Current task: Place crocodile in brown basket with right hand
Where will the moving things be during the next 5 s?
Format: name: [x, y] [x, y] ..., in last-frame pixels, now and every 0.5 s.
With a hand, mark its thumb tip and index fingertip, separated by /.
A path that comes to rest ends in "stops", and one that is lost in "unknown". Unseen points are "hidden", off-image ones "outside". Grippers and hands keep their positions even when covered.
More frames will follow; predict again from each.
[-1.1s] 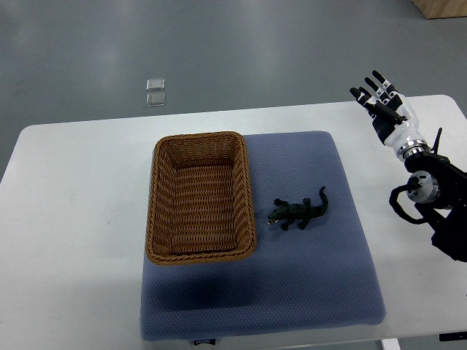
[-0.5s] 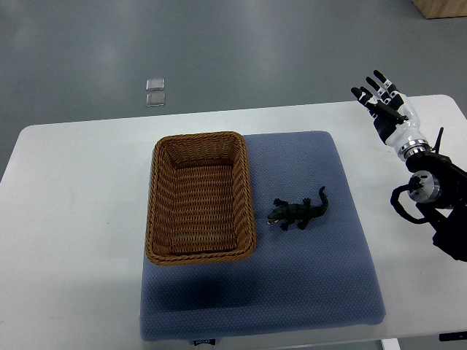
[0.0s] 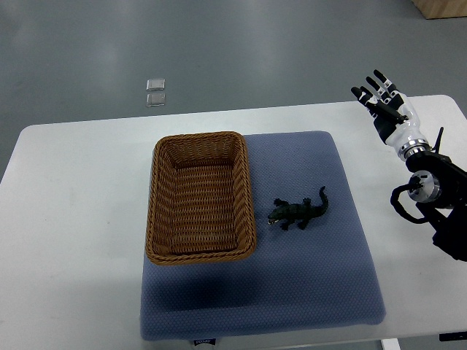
white and black robot hand: [352, 89]/[375, 71] [354, 86]/[374, 56] [354, 86]/[369, 44] [332, 146]/[306, 94] [326, 197]/[280, 159] [323, 218]/[277, 184] [317, 226]/[274, 192] [319, 226]/[278, 200] [316, 223]/[284, 203] [314, 222]/[288, 204] [315, 217]/[291, 200]

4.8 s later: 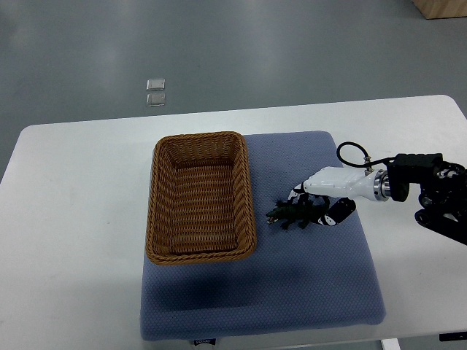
dark green toy crocodile: [298, 211] [304, 202] [312, 184] [309, 147] [241, 140] [189, 171] [189, 182] [195, 199] [198, 199] stops
white and black robot hand: [313, 221]/[288, 203] [319, 212]/[295, 195] [328, 194]/[304, 177] [326, 159]/[303, 136] [260, 152]/[235, 128] [210, 181]/[182, 160] [210, 193]/[182, 171] [215, 195]/[188, 180] [214, 165]/[188, 126] [231, 111]/[224, 57] [292, 86]/[309, 52]

